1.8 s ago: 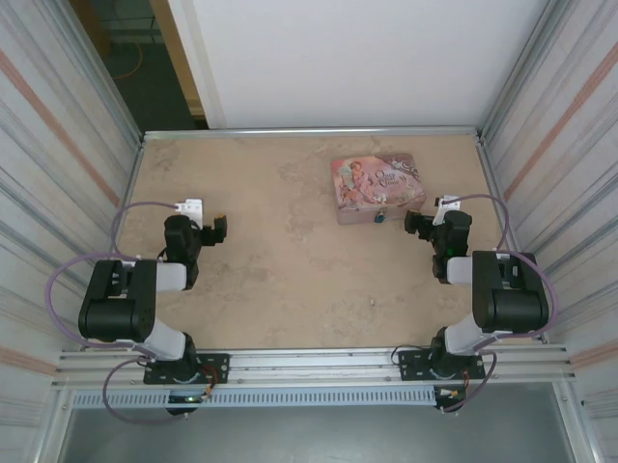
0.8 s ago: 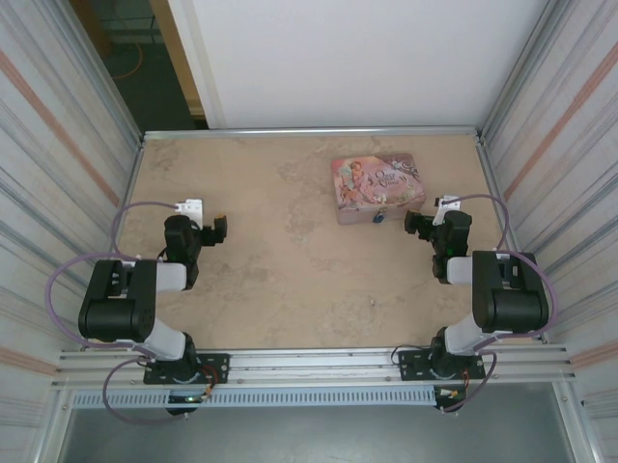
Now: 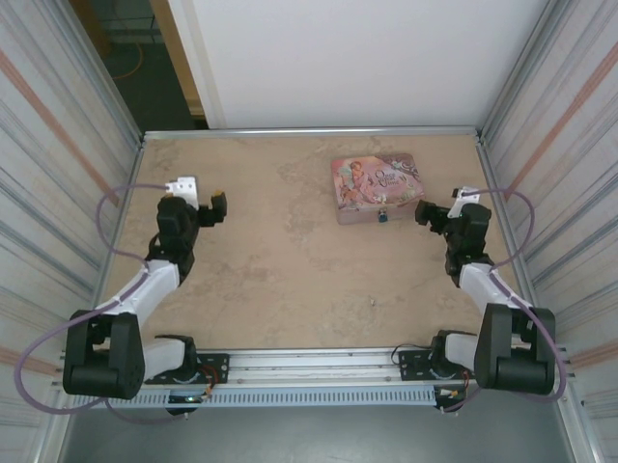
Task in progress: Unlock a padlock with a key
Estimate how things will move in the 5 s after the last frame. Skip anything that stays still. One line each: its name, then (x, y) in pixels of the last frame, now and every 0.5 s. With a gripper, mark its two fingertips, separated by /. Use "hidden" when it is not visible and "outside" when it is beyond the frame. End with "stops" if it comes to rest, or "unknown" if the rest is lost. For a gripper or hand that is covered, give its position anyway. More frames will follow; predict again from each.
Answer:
pink illustrated tin box: (378, 189) (378, 189) (378, 189) (370, 189) (345, 199) (322, 208) stops
small blue padlock: (381, 216) (381, 216) (381, 216) (372, 217) (345, 229) (316, 237) (308, 239) stops
robot's left gripper: (178, 193)/(213, 190) (243, 187)/(274, 184) (307, 189)/(334, 186) (329, 194)/(353, 190) (305, 201)/(330, 196) (273, 206)/(298, 199) (267, 199)/(292, 191) (237, 205)/(264, 200) (232, 242)/(259, 234) stops
robot's right gripper: (430, 201)/(462, 209) (429, 187)/(454, 202) (416, 181)/(437, 195) (396, 186)/(417, 197) (368, 206)/(391, 212) (333, 227)/(359, 230) (345, 233)/(375, 236) (372, 267)/(398, 273) (372, 294)/(387, 298) (372, 301)/(381, 303) (375, 303)/(380, 304)

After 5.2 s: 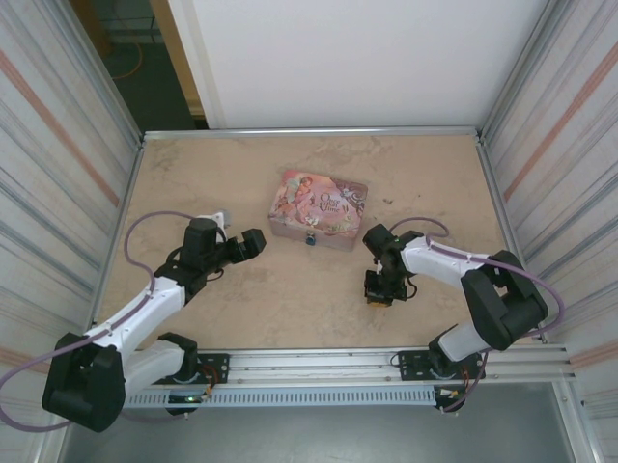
small silver key: (373, 302) hidden hidden hidden (316, 227) (315, 225) (308, 217) (300, 208) (299, 210) (298, 211) (312, 210)
robot's left gripper: (233, 242)/(259, 233) (230, 236)/(257, 227) (246, 214)/(266, 211) (288, 200)/(303, 203) (304, 205)/(315, 208) (310, 206)/(315, 208) (312, 207)/(312, 207) (294, 197)/(295, 198) stops
robot's right gripper: (376, 303)/(378, 303) (369, 292)/(369, 292) (350, 252)/(350, 252) (327, 224)/(327, 224) (321, 222)/(321, 222) (318, 220)/(318, 220) (318, 220)/(319, 220) (325, 205)/(332, 205) (304, 213)/(309, 211) (300, 211)/(302, 210) (301, 211)/(301, 211)

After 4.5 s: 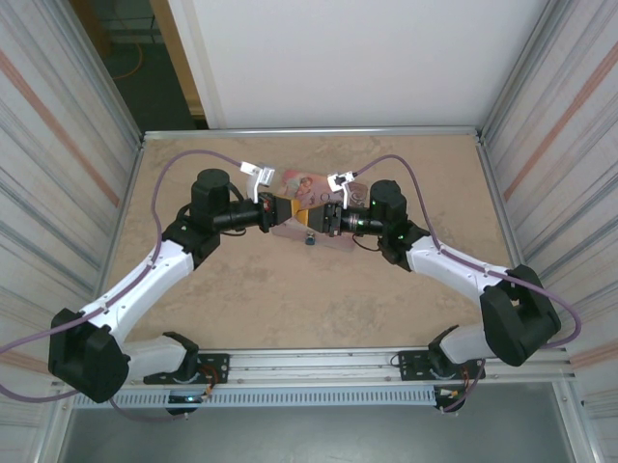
small silver key: (298, 211) (312, 210) (325, 208) (339, 206) (337, 207) (335, 209) (334, 212) (327, 218) (310, 208) (305, 210) (304, 211)
robot's left gripper: (297, 200)/(297, 200) (296, 199)/(296, 199) (280, 193)/(291, 198) (264, 227)/(280, 229) (278, 236)/(292, 234) (285, 229)/(299, 226) (283, 227)/(297, 224) (278, 221)/(292, 218) (272, 232)/(287, 232) (276, 237)/(290, 239) (288, 240)/(301, 246)
robot's right gripper: (300, 211)/(302, 210) (301, 211)/(301, 211) (312, 213)/(312, 213) (343, 210)/(343, 210) (342, 212)/(342, 212) (340, 211)/(340, 211) (338, 214)/(338, 214) (329, 221)/(329, 221) (315, 209)/(315, 209) (309, 213)/(309, 213) (309, 214)/(309, 214)

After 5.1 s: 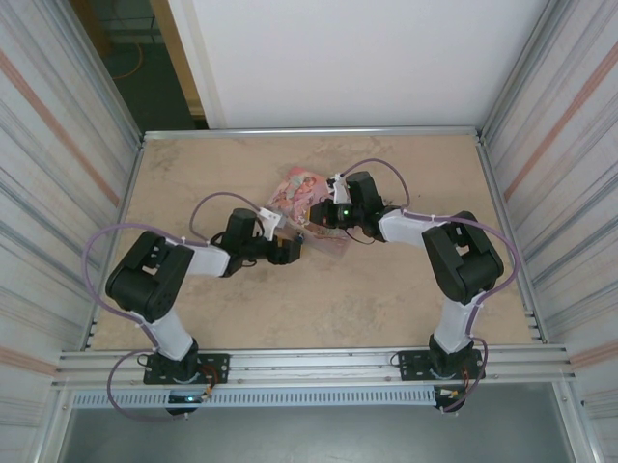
pink illustrated tin box: (312, 211) (314, 210) (316, 209) (317, 209) (318, 209) (320, 211) (322, 214) (328, 213) (331, 214) stops
small blue padlock: (299, 237) (300, 236) (301, 235) (302, 234) (303, 233) (305, 233) (307, 235) (313, 233) (318, 230) stops
small silver key: (304, 211) (305, 211) (305, 210) (305, 210) (306, 210) (313, 207) (338, 213) (341, 244) (339, 251) (336, 248) (334, 244)
robot's left gripper: (289, 239)/(303, 245) (296, 235)/(309, 241) (300, 235)/(312, 241) (300, 234)/(310, 239) (303, 234)/(309, 237) (304, 234)/(310, 236) (305, 238)/(311, 239) (312, 237)/(317, 236) (316, 236)/(322, 235) stops
robot's right gripper: (309, 214)/(309, 214) (309, 214)/(309, 214) (310, 213)/(310, 213) (310, 213)/(310, 213) (310, 212)/(310, 212) (315, 211)/(315, 211) (347, 212)/(347, 212) (344, 243)/(344, 243) (340, 256)/(341, 256) (337, 253)/(337, 253) (336, 248)/(336, 248)

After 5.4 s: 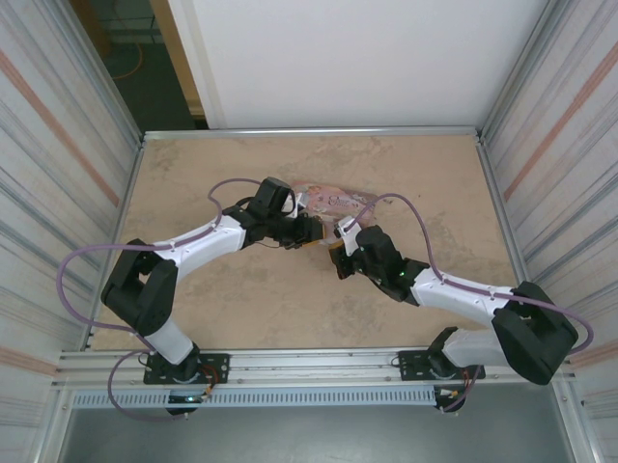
small silver key: (331, 242) (330, 241) (330, 240) (329, 239) (329, 239) (328, 236) (326, 233) (326, 230) (328, 233) (331, 238) (332, 242)
robot's right gripper: (334, 246)/(334, 246) (332, 244)/(332, 244) (333, 242)/(333, 242) (333, 242)/(333, 242) (332, 241)/(333, 241) (330, 239)/(330, 239) (326, 237)/(326, 237) (325, 234)/(325, 233) (326, 234)/(326, 234) (333, 241)/(333, 241) (336, 246)/(336, 246)

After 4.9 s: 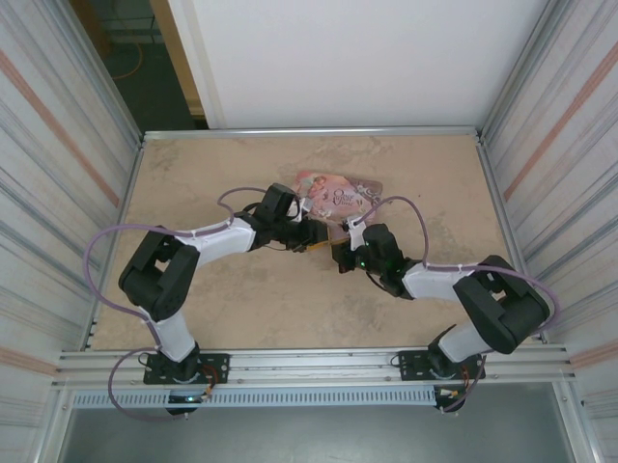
pink illustrated tin box: (337, 207) (334, 208) (330, 210) (329, 210) (329, 210) (328, 211) (328, 211) (327, 211) (326, 210) (325, 212) (323, 215)
small blue padlock: (326, 234) (324, 245) (323, 246) (322, 246) (321, 246) (319, 245) (319, 245) (316, 245) (315, 245) (312, 246) (309, 244)
small silver key: (332, 239) (331, 251) (329, 252) (327, 251) (325, 251) (324, 251) (323, 251) (322, 251) (322, 251) (319, 252) (315, 250)
robot's left gripper: (324, 240)/(331, 236) (307, 233)/(317, 228) (289, 243)/(299, 235) (296, 244)/(303, 235) (302, 244)/(308, 235) (305, 245)/(310, 236) (310, 250)/(314, 241) (316, 249)/(318, 241) (318, 246)/(320, 240) (317, 242)/(317, 240) (310, 242)/(311, 240)
robot's right gripper: (335, 244)/(335, 244) (335, 251)/(335, 251) (333, 252)/(333, 252) (331, 253)/(331, 253) (328, 253)/(328, 253) (327, 252)/(327, 252) (326, 251)/(326, 251) (325, 252)/(325, 252) (323, 250)/(323, 250) (323, 249)/(326, 251) (337, 241)/(347, 241)

